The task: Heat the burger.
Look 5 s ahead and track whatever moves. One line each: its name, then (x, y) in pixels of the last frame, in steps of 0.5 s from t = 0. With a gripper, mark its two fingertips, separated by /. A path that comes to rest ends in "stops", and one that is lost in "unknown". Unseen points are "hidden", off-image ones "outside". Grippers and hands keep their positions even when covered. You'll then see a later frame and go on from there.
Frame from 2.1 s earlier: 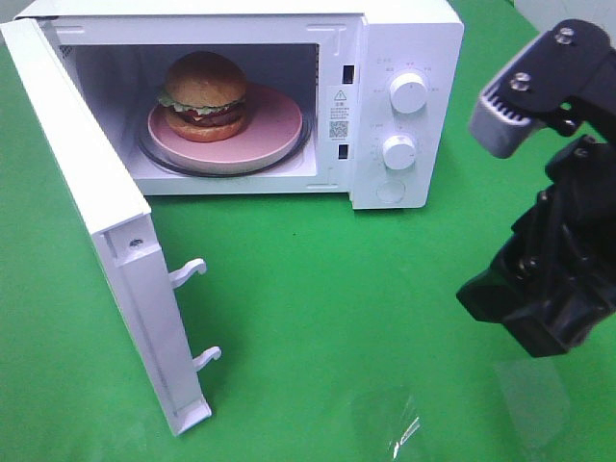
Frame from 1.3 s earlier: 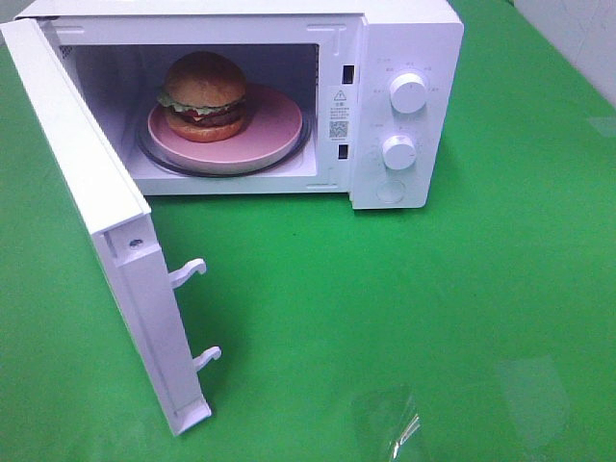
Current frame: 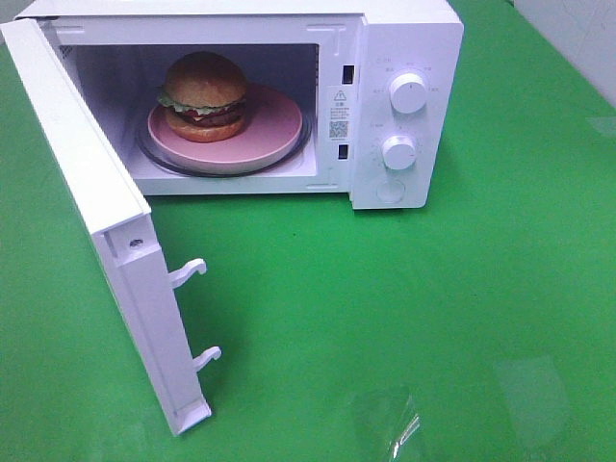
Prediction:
white microwave door: (102, 216) (102, 216) (102, 216) (102, 216) (102, 216) (102, 216) (102, 216) (102, 216) (102, 216) (102, 216) (134, 193)

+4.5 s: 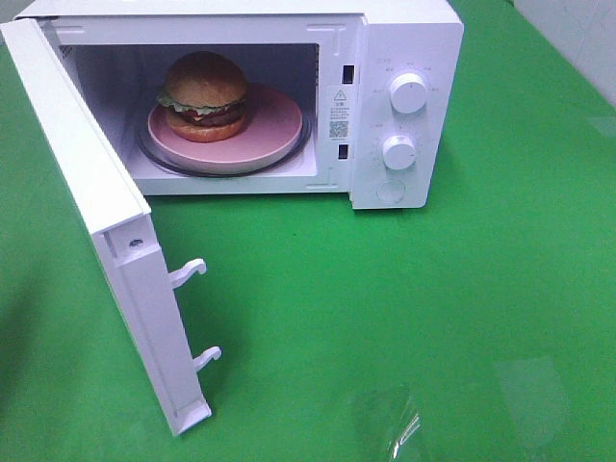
white microwave door: (102, 216) (134, 193) (166, 170) (191, 146) (199, 130) (200, 128) (200, 123) stops
left gripper: outside outside outside (146, 129)/(151, 137) (194, 110)/(199, 118) (240, 91)/(245, 97) (279, 89)/(284, 95) (295, 90)/(301, 96) (327, 126)/(337, 131) (347, 176)/(361, 182) (216, 187)/(228, 195)

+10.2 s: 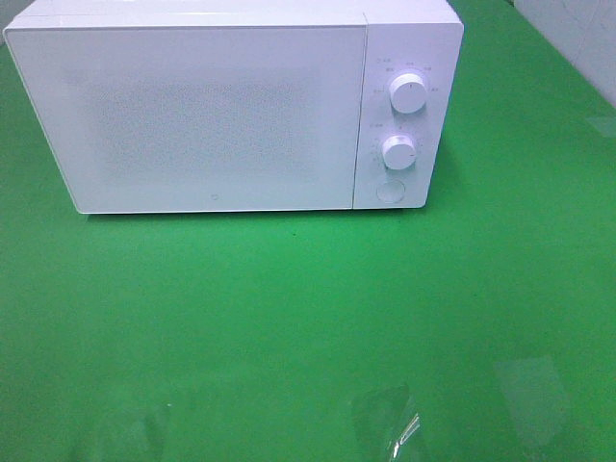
right gripper: outside outside outside (608, 75)/(614, 81) (509, 114)/(549, 119) (425, 144)/(491, 149) (400, 148)/(466, 151) (386, 157)/(449, 157) (373, 152)/(434, 152) (374, 132)/(430, 133) (377, 139)/(424, 140)

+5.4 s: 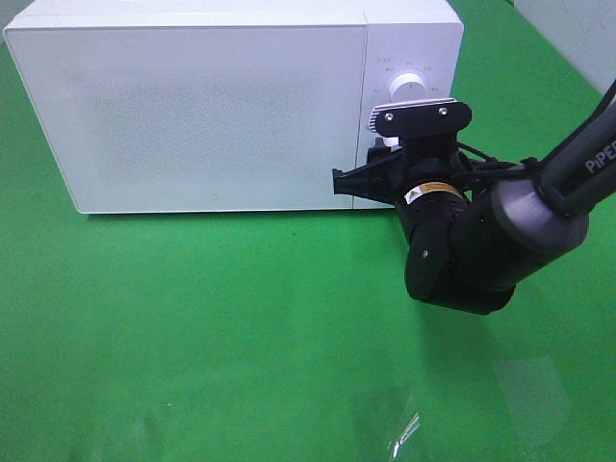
right gripper: (380, 144)/(420, 145) (383, 145)/(415, 151) (390, 137)/(408, 165) (398, 136)/(398, 168) (398, 136)/(398, 168) (393, 133)/(392, 173) (385, 129)/(389, 178) (386, 128)/(393, 177) (399, 139)/(378, 181) (452, 170)/(441, 207) (506, 201)/(503, 232)

